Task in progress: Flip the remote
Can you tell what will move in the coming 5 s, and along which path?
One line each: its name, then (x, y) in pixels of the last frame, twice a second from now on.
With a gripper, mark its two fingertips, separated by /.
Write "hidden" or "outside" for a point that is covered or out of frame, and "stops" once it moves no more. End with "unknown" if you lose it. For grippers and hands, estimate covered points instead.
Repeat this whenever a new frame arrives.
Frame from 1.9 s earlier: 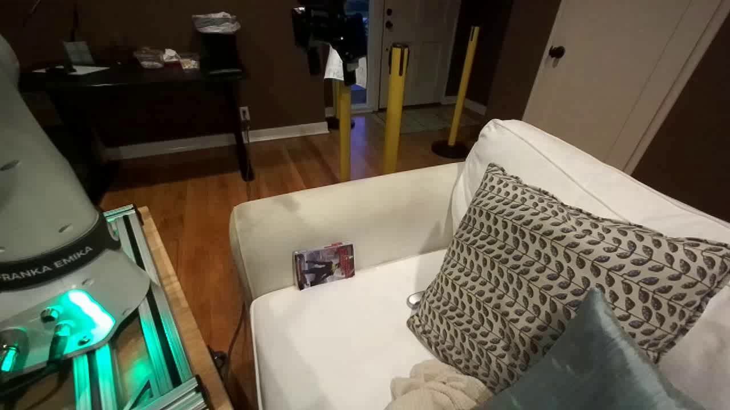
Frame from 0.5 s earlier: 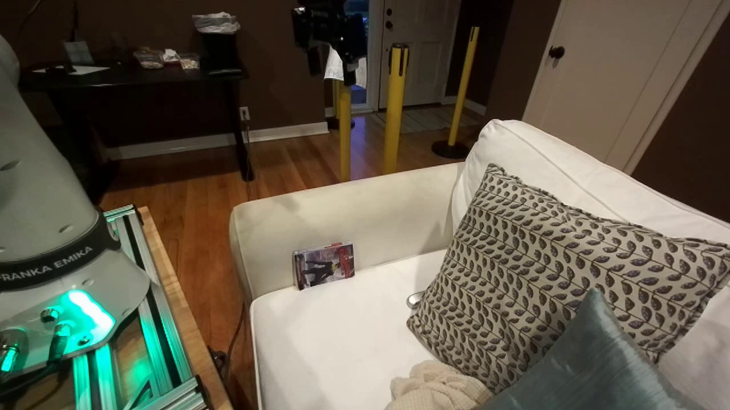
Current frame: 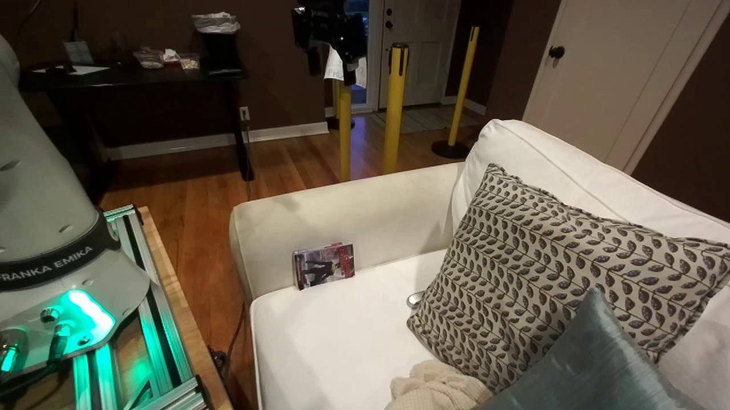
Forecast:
gripper: (350, 85)/(318, 76) (361, 104)/(330, 94) (396, 142)/(367, 129) (400, 182)/(377, 165) (394, 228)/(374, 208) (399, 249)/(380, 228) (401, 249)/(382, 228) (406, 252)/(391, 233) (416, 275)/(405, 256) (421, 295)/(410, 276) (419, 307)/(409, 287)

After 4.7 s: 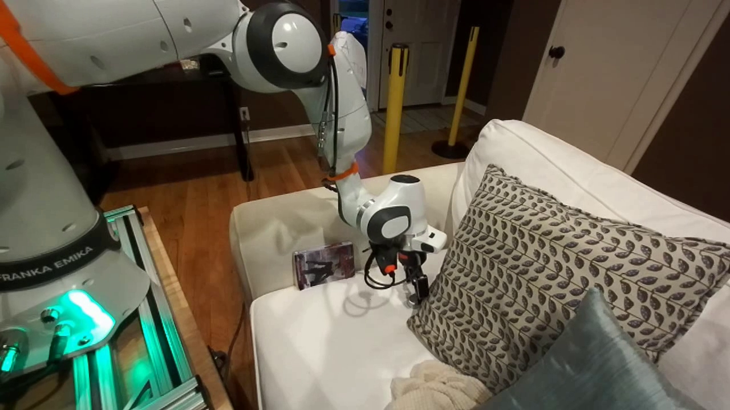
silver remote control: (438, 294) (437, 293) (436, 293) (415, 281) (391, 268) (368, 255) (356, 260) (346, 267) (333, 273) (331, 289) (335, 307)
gripper: (420, 301)/(409, 281) (419, 307)/(411, 292) (418, 302)/(413, 292) (412, 286)/(406, 277) (384, 273)/(376, 264) (356, 257)/(346, 246) (335, 265)/(326, 251) (336, 269)/(328, 254) (324, 270)/(317, 255) (320, 283)/(314, 268) (333, 304)/(325, 289)

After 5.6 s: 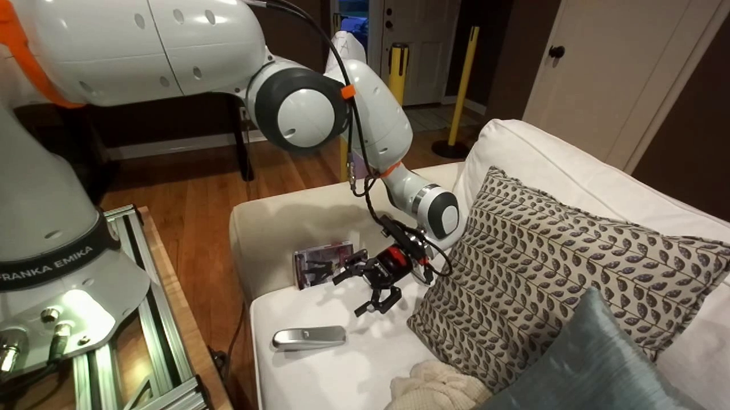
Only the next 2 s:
gripper: (355, 314)/(335, 285) (360, 311)/(339, 282) (371, 295)/(348, 269) (400, 276)/(375, 255) (428, 245)/(399, 229)

